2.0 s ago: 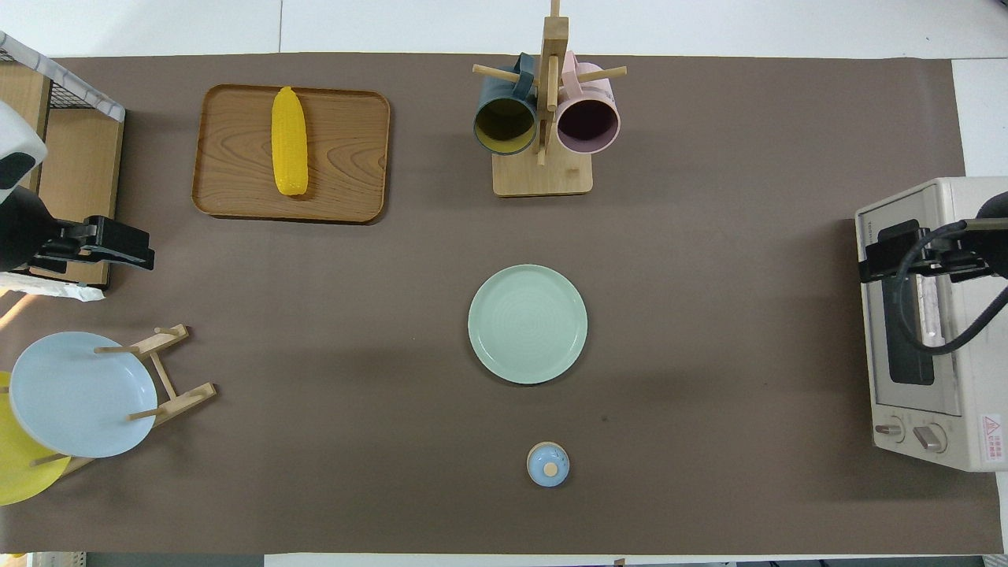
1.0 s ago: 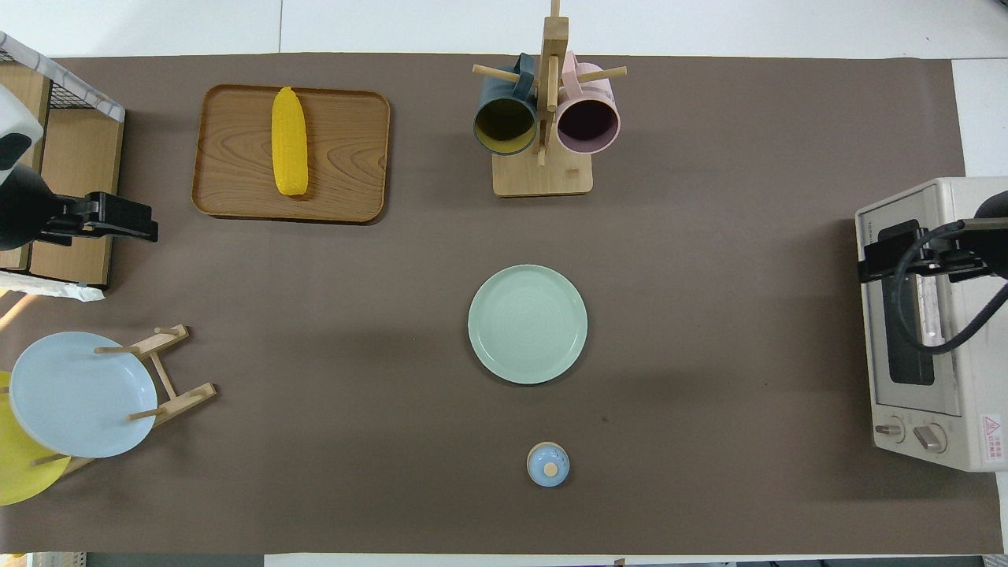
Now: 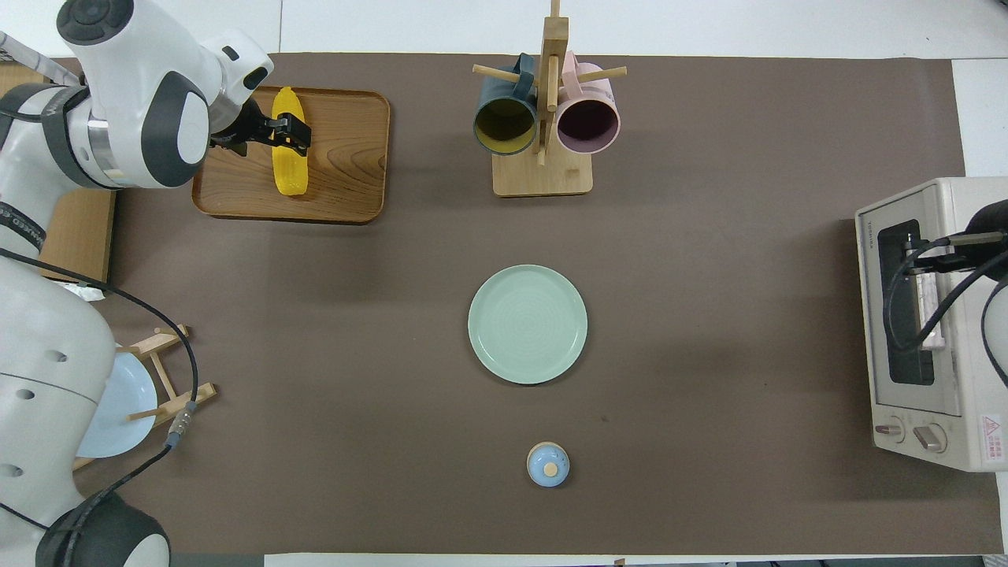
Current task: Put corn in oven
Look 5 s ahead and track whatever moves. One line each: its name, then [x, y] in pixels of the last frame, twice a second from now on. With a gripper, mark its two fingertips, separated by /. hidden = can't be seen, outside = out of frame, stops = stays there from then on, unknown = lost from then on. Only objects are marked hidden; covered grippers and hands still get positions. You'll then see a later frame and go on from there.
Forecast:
yellow corn cob: [290, 142] [290, 142] [289, 140] [294, 133] [356, 181] [458, 262] [503, 294] [524, 307] [529, 319] stops
oven door with glass window: [909, 299] [909, 299] [909, 299] [909, 299] [900, 300] [872, 302] [844, 305] [825, 309] stops
robot's left gripper: [298, 146]/[243, 147] [309, 146]/[256, 146] [302, 147]/[266, 147] [307, 132]/[276, 135] [358, 175]/[321, 182] [474, 259]/[437, 266] [519, 295]/[484, 298] [539, 310]/[506, 311] [540, 311]/[502, 313] [524, 293]/[467, 298] [391, 217]/[326, 231]
robot's right gripper: [909, 265]/[908, 265] [930, 287]/[929, 287] [937, 290]/[936, 290] [937, 294]/[936, 294] [920, 294]/[919, 294] [860, 295]/[859, 295] [802, 298]/[801, 298] [766, 302]/[765, 302] [756, 304]/[755, 304] [752, 307]/[751, 307] [714, 306]/[714, 306]

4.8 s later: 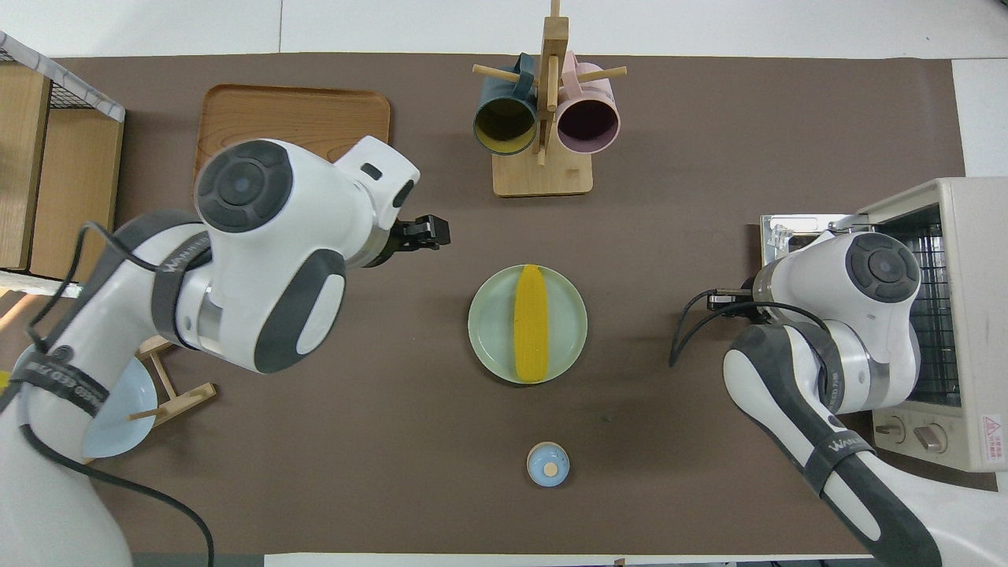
yellow corn cob: [531, 323] [531, 323] [531, 323] [531, 323] [531, 323] [531, 323] [542, 321] [572, 316] [640, 309] [742, 301] hidden
light green plate: [528, 323] [528, 323] [528, 323] [528, 323] [528, 323] [528, 323] [535, 322] [554, 320] [617, 314] [719, 305] [868, 298]
robot's left gripper: [433, 239]/[371, 250] [286, 196]/[217, 210] [206, 242]/[128, 250] [192, 257]/[112, 265] [164, 259]/[84, 265] [174, 260]/[93, 265] [174, 260]/[94, 265] [166, 259]/[86, 265] stops
robot's right gripper: [726, 311]/[726, 310] [682, 291]/[665, 290] [599, 294]/[535, 296] [497, 318]/[437, 314] [491, 320]/[440, 317] [489, 328]/[455, 326] [479, 330]/[474, 330] [497, 314]/[495, 314] [545, 311]/[543, 311] [652, 293]/[650, 293] [769, 296]/[767, 296]

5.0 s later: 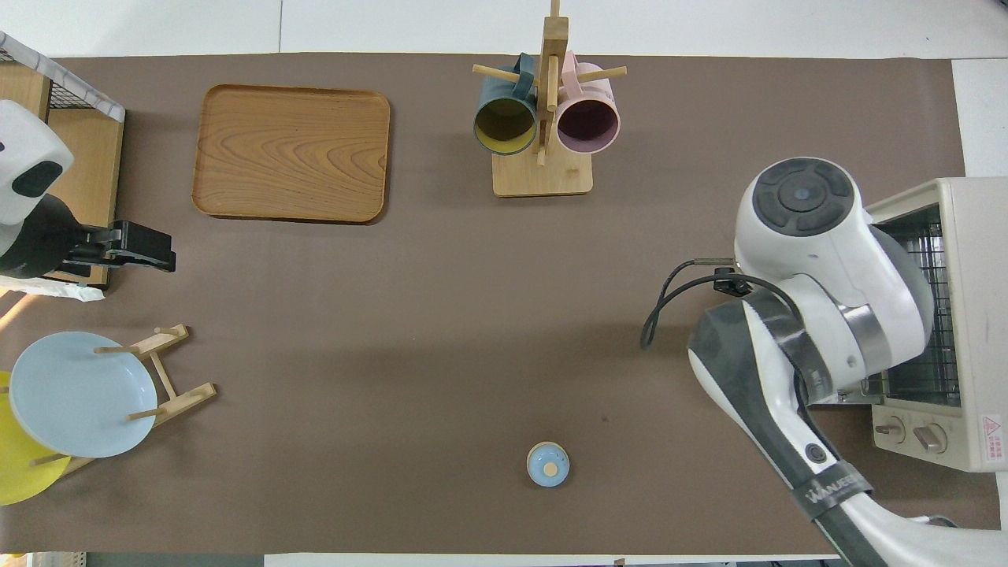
yellow corn cob: hidden hidden hidden hidden hidden hidden [902, 309] [902, 309] [902, 309] [908, 309] [926, 310]
light green plate: [868, 298] hidden hidden hidden hidden hidden [909, 309] [909, 309] [909, 309] [909, 309] hidden
oven door with glass window: [819, 309] [819, 309] [819, 309] [819, 309] [819, 309] [819, 309] [819, 309] [819, 309] [819, 309] [827, 308] [852, 305]
robot's right gripper: [765, 296]/[763, 296] [829, 297]/[827, 297] [831, 299]/[829, 299] [849, 301]/[831, 301] [850, 297]/[825, 297] [777, 282]/[776, 282] [736, 290]/[736, 290] [738, 297]/[738, 297] [755, 304]/[754, 304] [764, 302]/[763, 302] [822, 284]/[821, 284]

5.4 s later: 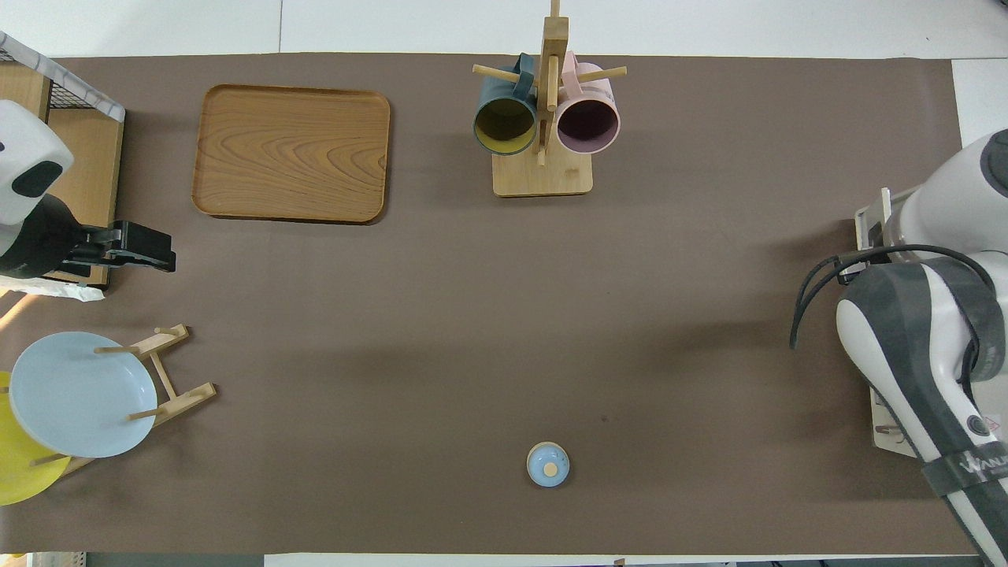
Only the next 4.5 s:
oven door with glass window: [880, 301] [896, 300] [904, 299] stops
robot's right gripper: [873, 281]/[872, 281] [898, 291]/[898, 291] [923, 299]/[923, 299] [913, 289]/[896, 291] [904, 273]/[830, 282] [899, 268]/[817, 272] [906, 260]/[822, 265] [913, 259]/[829, 263] [919, 258]/[835, 261] [927, 256]/[842, 259]

